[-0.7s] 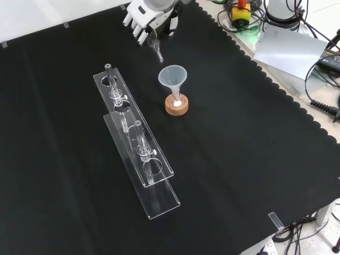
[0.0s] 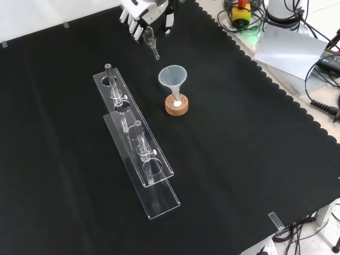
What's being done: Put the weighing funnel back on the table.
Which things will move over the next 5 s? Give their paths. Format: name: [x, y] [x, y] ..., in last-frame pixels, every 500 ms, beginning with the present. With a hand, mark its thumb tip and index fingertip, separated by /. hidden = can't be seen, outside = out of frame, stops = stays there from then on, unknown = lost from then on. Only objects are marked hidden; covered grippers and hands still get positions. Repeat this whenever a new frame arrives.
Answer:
glass weighing funnel: [151, 41] [147, 42] [143, 43] [139, 44] [138, 52] [137, 59] [135, 67] [133, 73] [132, 77] [133, 79] [133, 82]
five-fingered robot hand: [161, 37]/[142, 41] [157, 39]/[138, 42] [152, 40]/[134, 42] [148, 42]/[130, 43] [147, 50]/[129, 51] [146, 58]/[128, 58] [144, 66]/[127, 66] [141, 72]/[125, 72] [140, 75]/[123, 75] [140, 78]/[124, 77] [141, 80]/[124, 79]

